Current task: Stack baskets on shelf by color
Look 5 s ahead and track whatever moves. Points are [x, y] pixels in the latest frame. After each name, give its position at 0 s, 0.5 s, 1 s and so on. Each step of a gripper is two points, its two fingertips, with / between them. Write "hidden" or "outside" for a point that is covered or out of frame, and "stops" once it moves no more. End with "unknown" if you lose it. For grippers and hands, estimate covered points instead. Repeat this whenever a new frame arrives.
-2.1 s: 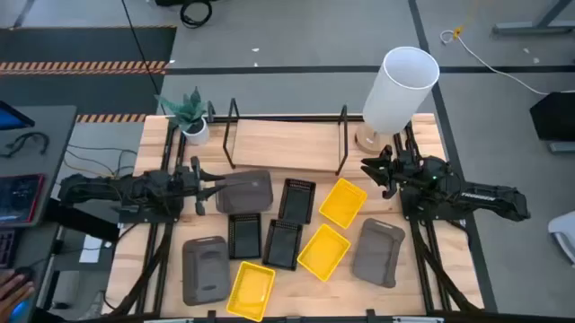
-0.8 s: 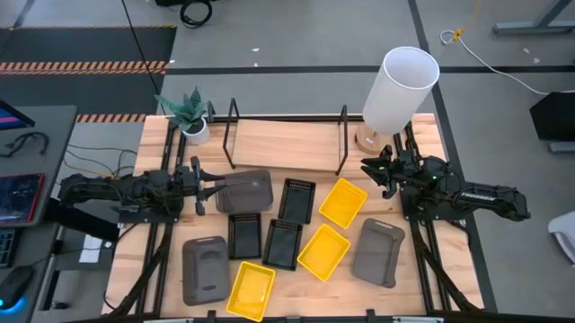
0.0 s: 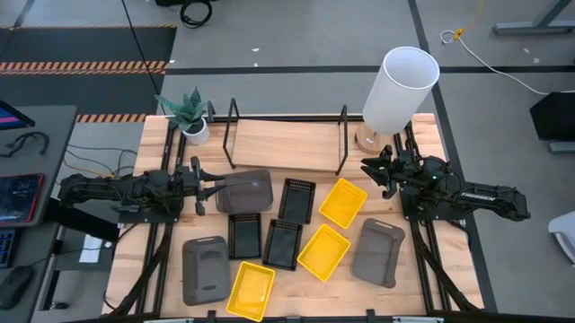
robot's right gripper: [361, 166]/[360, 160] [361, 166]/[360, 160] [361, 166]/[360, 160] [371, 158]/[370, 151] [361, 169]/[359, 163] [345, 188]/[346, 182] [337, 190]/[338, 184] [320, 205]/[321, 198] [307, 206]/[308, 196] [291, 208]/[291, 197] [308, 207]/[309, 196]

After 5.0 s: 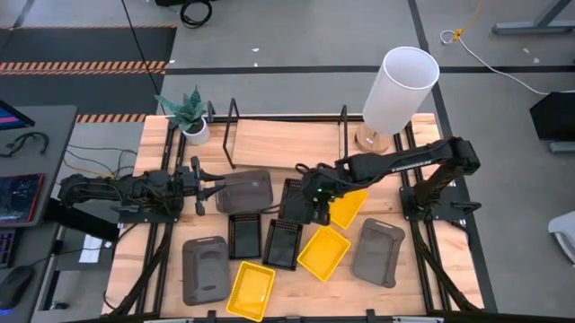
black plastic basket: [282, 244] [282, 244] [282, 244] [282, 244] [282, 244] [282, 243] [282, 243] [282, 241] [285, 233] [290, 215] [296, 196]
robot's right gripper: [308, 207]/[309, 196] [313, 236]/[313, 225] [298, 262]/[296, 250] [285, 274]/[283, 262] [283, 274]/[282, 262] [286, 273]/[285, 262] [288, 268]/[288, 266] [290, 267]/[290, 267] [294, 257]/[294, 256] [298, 220]/[298, 220] [300, 219]/[300, 218]

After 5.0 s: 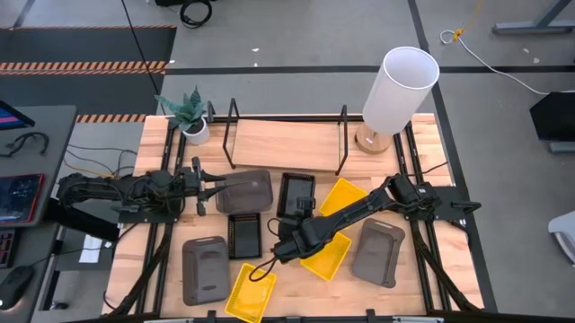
yellow plastic basket: [251, 293] [251, 293] [251, 293] [251, 293] [251, 293] [251, 293] [252, 293] [255, 293] [259, 293] [269, 287] [278, 281]
robot's right gripper: [300, 219]/[300, 218] [301, 223]/[301, 218] [298, 228]/[298, 221] [272, 247]/[270, 240] [258, 255]/[256, 243] [261, 263]/[258, 250] [267, 283]/[267, 267] [262, 278]/[263, 262] [271, 274]/[271, 259] [282, 260]/[282, 249] [283, 260]/[283, 259]

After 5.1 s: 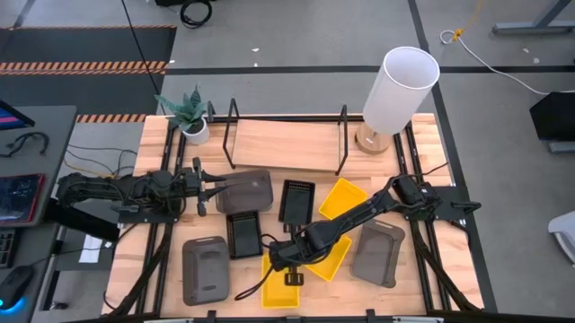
yellow plastic basket: [280, 280] [297, 256] [323, 242] [324, 251] stops
robot's right gripper: [283, 259]/[283, 258] [307, 230]/[307, 230] [337, 226]/[337, 226] [339, 234]/[339, 234] [338, 238]/[339, 236] [343, 239]/[345, 234] [344, 223]/[346, 218] [331, 220]/[334, 213] [332, 221]/[335, 215] [335, 216]/[336, 216] [335, 221]/[335, 220]

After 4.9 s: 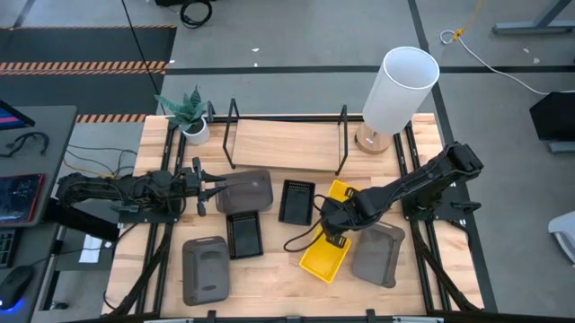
yellow plastic basket: [325, 254] [325, 254] [325, 254] [325, 254] [326, 253] [332, 248] [334, 239] [334, 237] [334, 237] [332, 230] [328, 214]
yellow plastic basket: [325, 255] [325, 255] [325, 255] [325, 255] [326, 254] [332, 249] [334, 240] [334, 238] [334, 238] [332, 231] [328, 215]
yellow plastic basket: [341, 205] [339, 222] [337, 240] [332, 254] [329, 255] [333, 247] [334, 238] [334, 236] [334, 236] [332, 230] [328, 214]
robot's right gripper: [335, 219]/[336, 219] [332, 238]/[332, 237] [336, 258]/[336, 257] [331, 275]/[331, 274] [328, 277]/[329, 276] [329, 267]/[329, 266] [332, 257]/[332, 255] [334, 263]/[335, 255] [326, 263]/[328, 252] [327, 257]/[329, 250] [330, 255]/[330, 254]

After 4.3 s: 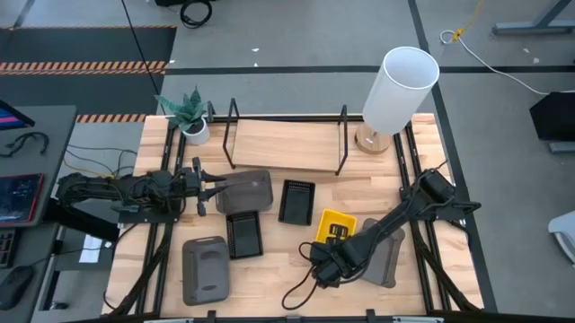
yellow plastic basket: [334, 237] [330, 221] [325, 204] [321, 181] [321, 151] [324, 147] stops
yellow plastic basket: [334, 238] [330, 222] [325, 205] [321, 181] [321, 152] [324, 148] stops
yellow plastic basket: [334, 236] [330, 220] [325, 204] [321, 181] [321, 151] [324, 146] stops
robot's right gripper: [325, 260]/[327, 250] [330, 256]/[330, 255] [329, 239]/[329, 238] [319, 203]/[319, 202] [317, 173]/[317, 172] [322, 167]/[322, 165] [321, 171]/[322, 166] [321, 174]/[323, 164] [318, 176]/[319, 163] [327, 204]/[328, 191] [319, 239]/[319, 225]

